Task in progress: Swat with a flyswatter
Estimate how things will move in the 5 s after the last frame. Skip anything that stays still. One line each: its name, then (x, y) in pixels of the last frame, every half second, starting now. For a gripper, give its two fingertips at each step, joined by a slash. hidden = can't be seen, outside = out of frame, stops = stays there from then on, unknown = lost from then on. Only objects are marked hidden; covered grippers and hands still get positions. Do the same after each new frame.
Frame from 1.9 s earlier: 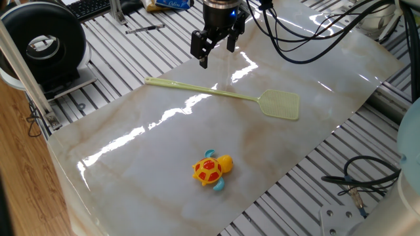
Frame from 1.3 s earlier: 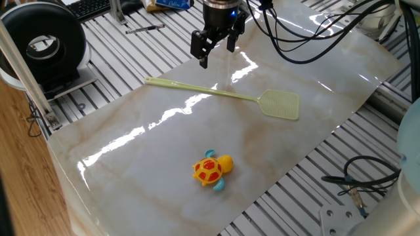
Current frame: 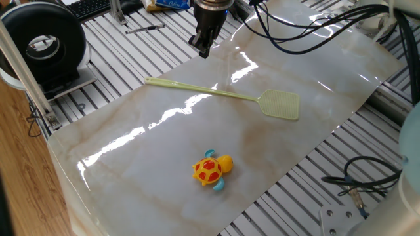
gripper: (202, 56)/(203, 55) (197, 60)/(206, 49) (191, 69)/(199, 58) (194, 73)/(201, 60) (190, 77)/(197, 63) (182, 78)/(188, 65) (180, 78)/(185, 65) (182, 80)/(187, 67) (180, 86)/(185, 73) (177, 87)/(183, 75) (176, 90)/(181, 78)

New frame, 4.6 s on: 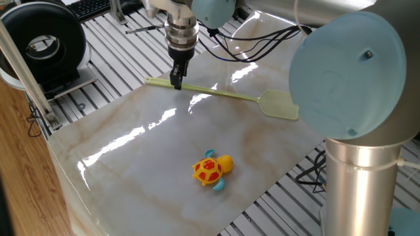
light green flyswatter: (222, 98) (222, 98) (222, 98) (222, 100) (227, 100) (234, 103) (234, 103) (230, 102) (224, 99) (217, 96) (214, 96)
gripper: (177, 88)/(183, 75) (175, 91)/(181, 79) (174, 87)/(176, 84) (175, 81)/(175, 81) (180, 77)/(180, 77) (186, 78)/(186, 77) (187, 77)/(187, 76) (184, 75)/(184, 75) (176, 75)/(176, 75) (169, 78)/(170, 78) (168, 80)/(168, 79)

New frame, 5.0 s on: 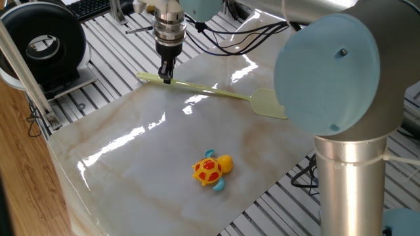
light green flyswatter: (214, 96) (212, 96) (211, 96) (211, 96) (211, 96) (211, 96) (211, 98) (212, 98) (213, 92) (198, 90) (210, 90)
gripper: (168, 80)/(168, 79) (165, 81)/(166, 81) (165, 83)/(166, 80) (164, 85)/(168, 76) (163, 85)/(168, 76) (161, 87)/(165, 77) (160, 84)/(160, 84) (162, 79)/(162, 79) (162, 75)/(162, 75) (150, 76)/(150, 76) (162, 74)/(162, 74)

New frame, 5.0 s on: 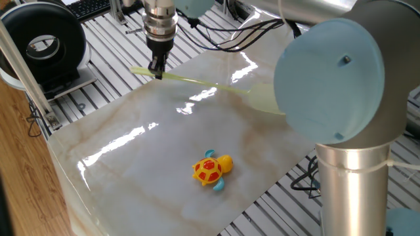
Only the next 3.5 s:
light green flyswatter: (210, 90) (211, 90) (202, 88) (219, 87) (220, 86) (209, 87) (215, 95) (219, 104)
gripper: (159, 75)/(159, 75) (163, 74)/(163, 73) (154, 74)/(154, 74) (173, 73)/(173, 73) (171, 72)/(171, 72) (159, 70)/(159, 70) (164, 75)/(164, 75) (166, 88)/(172, 74)

